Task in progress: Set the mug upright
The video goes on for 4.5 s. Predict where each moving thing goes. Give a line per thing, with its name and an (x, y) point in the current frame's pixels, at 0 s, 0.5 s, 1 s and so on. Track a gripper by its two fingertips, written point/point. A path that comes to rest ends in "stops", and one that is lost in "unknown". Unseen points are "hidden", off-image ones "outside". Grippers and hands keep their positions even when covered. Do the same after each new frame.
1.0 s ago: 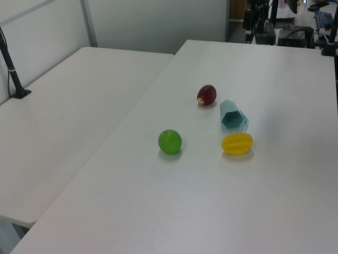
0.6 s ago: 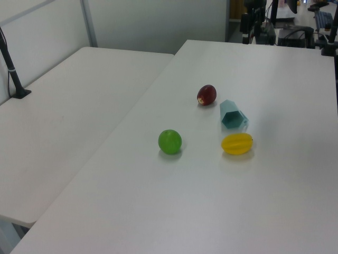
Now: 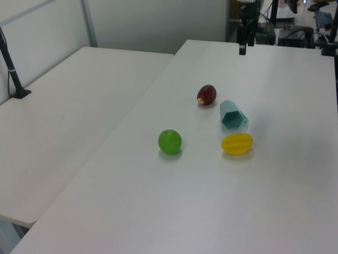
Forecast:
light blue hexagonal mug: (233, 115) (233, 115) (233, 115) (233, 115) (233, 115) (230, 114) (225, 99) (221, 99) (218, 108) (216, 108)
gripper: (251, 47)/(243, 55) (237, 59)/(233, 71) (230, 77)/(230, 94) (234, 100)/(238, 117) (232, 100)/(237, 118) (229, 102)/(230, 110) (227, 94)/(226, 95) (223, 93)/(222, 94) (225, 95)/(221, 102) (232, 69)/(223, 78)

